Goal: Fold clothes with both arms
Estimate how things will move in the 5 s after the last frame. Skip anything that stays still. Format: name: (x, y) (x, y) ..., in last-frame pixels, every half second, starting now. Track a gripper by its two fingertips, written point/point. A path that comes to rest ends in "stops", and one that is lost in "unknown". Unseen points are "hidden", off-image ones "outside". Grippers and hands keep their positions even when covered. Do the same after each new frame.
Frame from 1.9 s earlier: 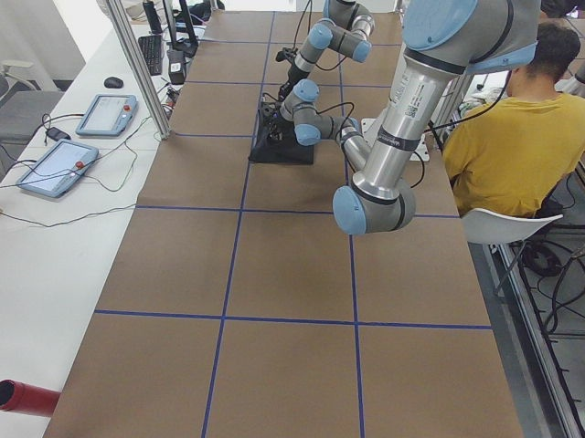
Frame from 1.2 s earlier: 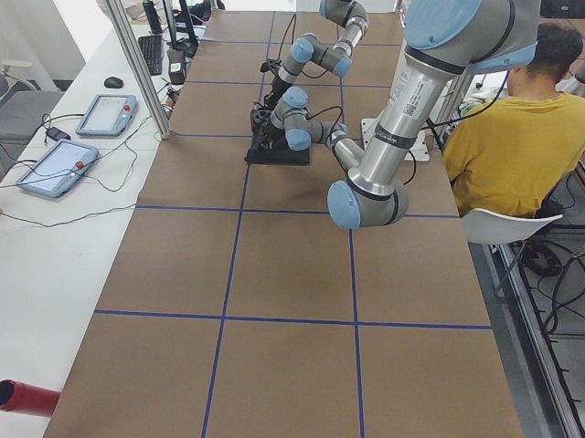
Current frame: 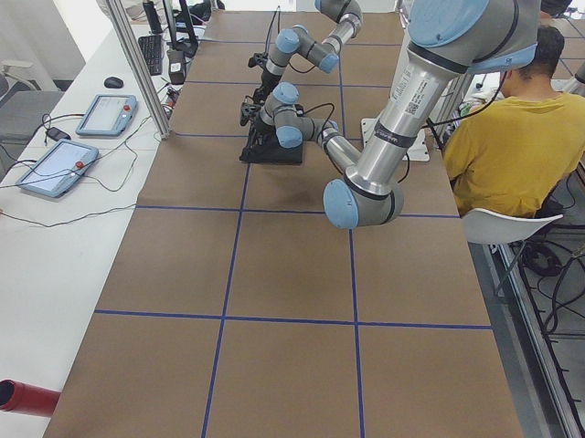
robot's left gripper: (250, 148)/(250, 136) (243, 150)/(247, 132) (242, 151)/(247, 133) (243, 150)/(247, 132) (248, 151)/(253, 132) (251, 152)/(256, 133) (252, 152)/(257, 133) (250, 158)/(259, 142) (232, 191)/(247, 174) (219, 258)/(235, 237) (241, 296)/(256, 268)
robot's right gripper: (256, 106)/(263, 101) (267, 112)/(276, 104) (284, 126)/(288, 120) (279, 123)/(279, 123) (252, 117)/(252, 117) (229, 116)/(229, 116) (228, 115)/(228, 114) (237, 97)/(243, 89) (260, 58)/(263, 47) (279, 25)/(277, 16) (301, 10)/(299, 2)

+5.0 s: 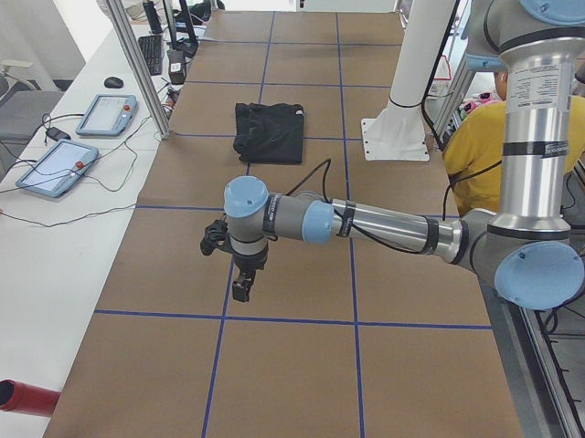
robot's left gripper: (245, 298)/(259, 270) (265, 308)/(276, 278) (265, 309)/(275, 278) (269, 317)/(279, 285) (273, 320)/(282, 288) (273, 320)/(282, 289) (273, 320)/(282, 289) (274, 321)/(283, 289) (275, 323)/(283, 291) stops

